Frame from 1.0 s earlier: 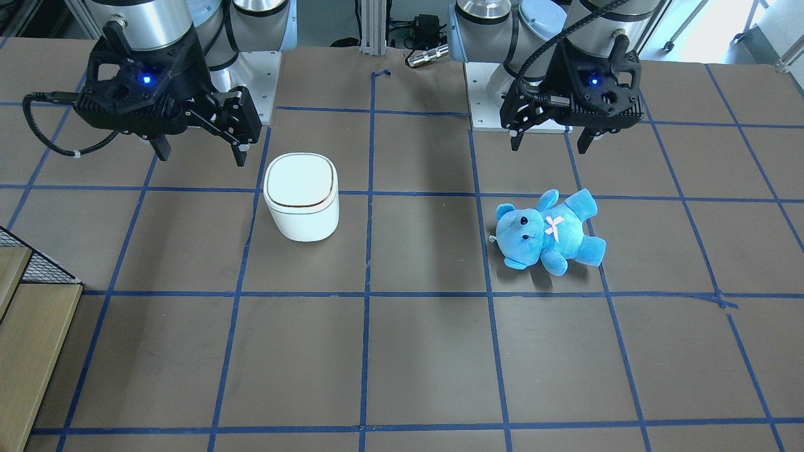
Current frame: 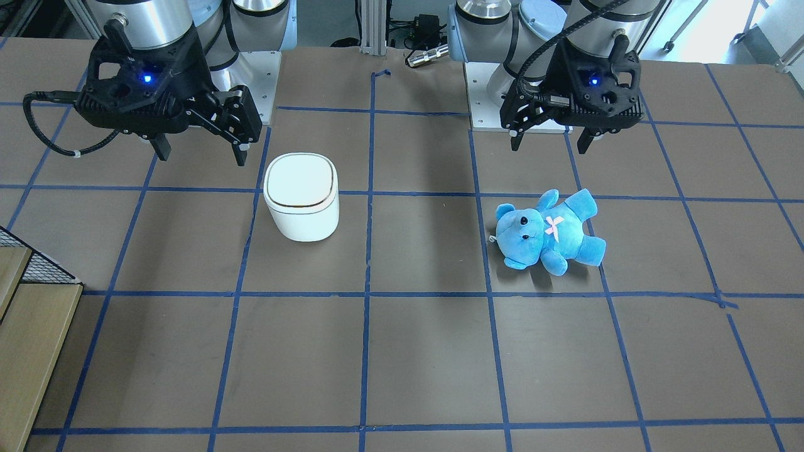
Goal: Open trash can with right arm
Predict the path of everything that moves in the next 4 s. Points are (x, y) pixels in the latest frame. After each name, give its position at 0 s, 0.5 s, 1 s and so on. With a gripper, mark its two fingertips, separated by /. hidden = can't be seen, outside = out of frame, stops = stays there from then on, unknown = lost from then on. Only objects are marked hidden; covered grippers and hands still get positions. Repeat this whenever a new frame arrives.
left gripper: (163, 159)/(241, 166) (179, 158)/(250, 163) (207, 160)/(265, 161) (239, 168)/(274, 168) (270, 181)/(276, 181) (276, 193)/(282, 193) (273, 189)/(284, 190) (249, 159)/(286, 162) (225, 128)/(288, 134)

